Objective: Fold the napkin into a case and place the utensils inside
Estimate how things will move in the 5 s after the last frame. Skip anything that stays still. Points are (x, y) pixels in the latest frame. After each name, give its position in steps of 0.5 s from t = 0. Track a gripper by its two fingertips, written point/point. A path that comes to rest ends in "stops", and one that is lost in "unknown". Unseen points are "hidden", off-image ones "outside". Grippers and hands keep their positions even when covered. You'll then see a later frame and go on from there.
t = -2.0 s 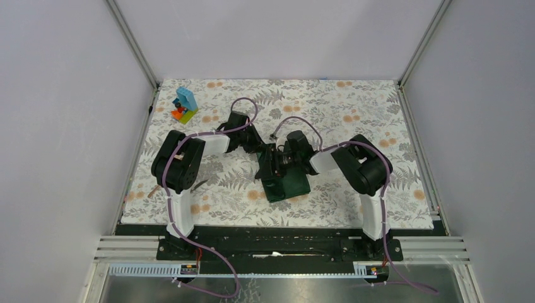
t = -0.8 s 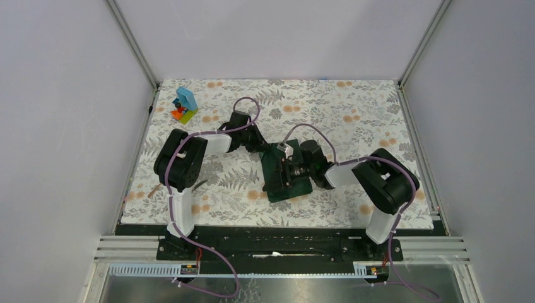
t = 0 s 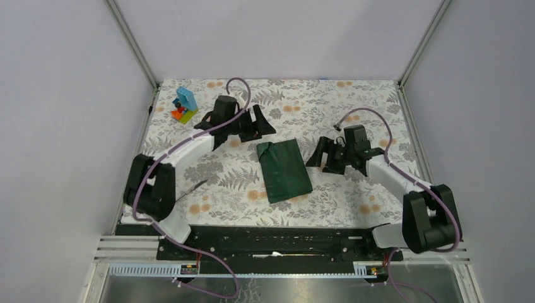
robot's left gripper: (262, 137)/(275, 131) (262, 174)/(277, 174) (285, 190)/(303, 194) (299, 190)/(312, 194) (300, 190)/(306, 192) (298, 192)/(298, 192) (294, 188)/(294, 188) (294, 189)/(294, 189) (294, 190)/(294, 190) (305, 189)/(305, 189) (314, 193)/(314, 193)
robot's right gripper: (306, 165)/(321, 170) (311, 183)/(316, 185) (305, 178)/(319, 184) (342, 171)/(362, 183) (337, 172)/(357, 183) (315, 172)/(331, 181) (295, 160)/(305, 171) (292, 153)/(298, 160) (295, 153)/(298, 156) (303, 154)/(303, 154) (311, 152)/(311, 152)

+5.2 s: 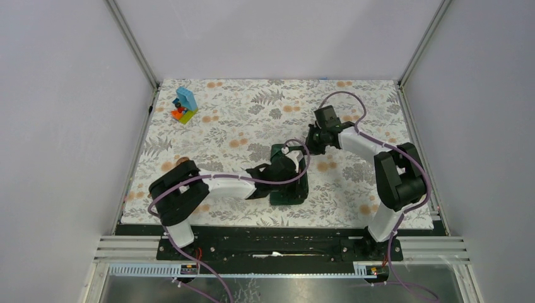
robot's left gripper: (306, 196)/(306, 196) (307, 192)/(307, 192) (320, 191)/(320, 191) (313, 195)/(316, 195) (288, 188)/(295, 189) (282, 166)/(284, 166) (285, 159)/(285, 159) (283, 158)/(283, 158) (276, 161)/(276, 161) (270, 155)/(270, 155) (270, 158)/(270, 158)
robot's right gripper: (302, 153)/(302, 153) (296, 150)/(296, 150) (308, 150)/(308, 150) (302, 151)/(302, 151) (299, 151)/(299, 151) (295, 151)/(295, 151) (293, 152)/(293, 152) (277, 157)/(277, 157) (278, 161)/(278, 161) (279, 162)/(279, 162) (270, 166)/(270, 166)

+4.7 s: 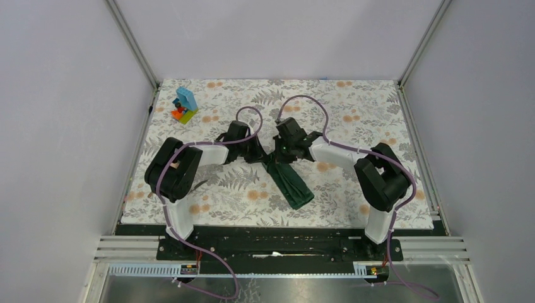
robot's left gripper: (270, 159)/(270, 159) (270, 158)/(270, 158) (267, 148)/(267, 148) (259, 164)/(260, 164) (259, 165)/(259, 164) (255, 163)/(256, 163) (255, 166)/(255, 166) (254, 167)/(254, 167) (253, 170)/(254, 169) (253, 171)/(253, 170) (255, 166)/(257, 165)
robot's right gripper: (274, 162)/(274, 162) (270, 167)/(271, 167) (265, 171)/(271, 169) (262, 167)/(273, 165) (261, 166)/(276, 163) (264, 161)/(276, 158) (264, 163)/(274, 160) (263, 164)/(271, 161) (261, 163)/(269, 159) (267, 160)/(267, 160) (270, 160)/(270, 160)

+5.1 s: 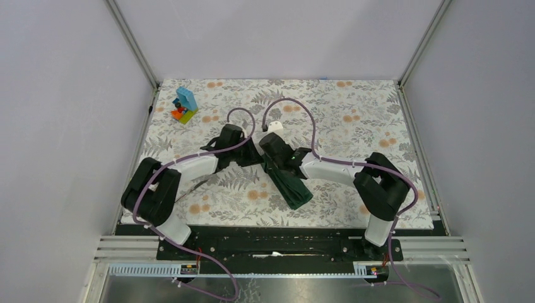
robot's right gripper: (272, 157)/(272, 157) (275, 157)/(275, 157) (275, 157)/(275, 157) (276, 158)/(276, 158) (274, 159)/(274, 159) (270, 161)/(270, 161) (268, 165)/(268, 165) (268, 160)/(272, 161) (266, 156)/(268, 156) (268, 165)/(268, 165) (264, 166)/(267, 167)

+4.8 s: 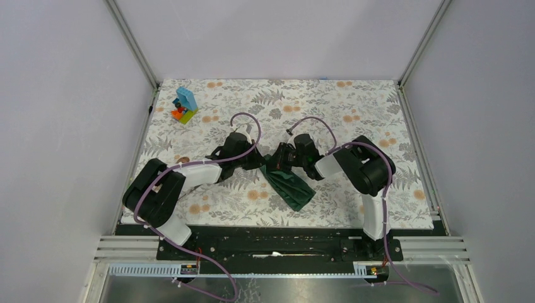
robot's left gripper: (266, 161)/(266, 161) (264, 165)/(264, 165) (264, 164)/(264, 164) (262, 167)/(263, 167) (258, 164)/(260, 163) (257, 170)/(258, 169) (257, 169)/(260, 168) (256, 170)/(263, 168) (261, 165)/(267, 166) stops

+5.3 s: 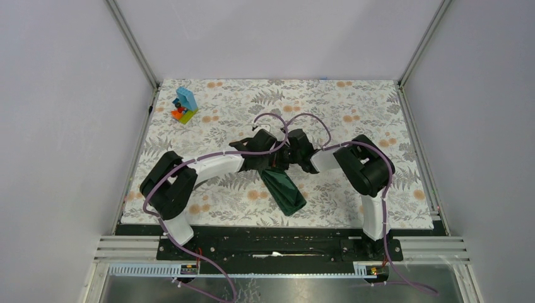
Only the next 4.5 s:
robot's left gripper: (263, 165)/(263, 165) (263, 163)/(263, 163) (260, 164)/(261, 164) (263, 164)/(263, 164) (263, 164)/(263, 164) (259, 166)/(265, 164) (258, 179)/(261, 178) (269, 195)/(270, 194) (271, 194)/(271, 193) (260, 189)/(262, 189)
robot's right gripper: (262, 166)/(262, 166) (261, 166)/(261, 166) (262, 167)/(262, 167) (269, 164)/(279, 162) (271, 191)/(285, 179) (276, 190)/(283, 184) (278, 190)/(283, 187) (279, 188)/(279, 188) (272, 190)/(272, 190) (271, 191)/(271, 191)

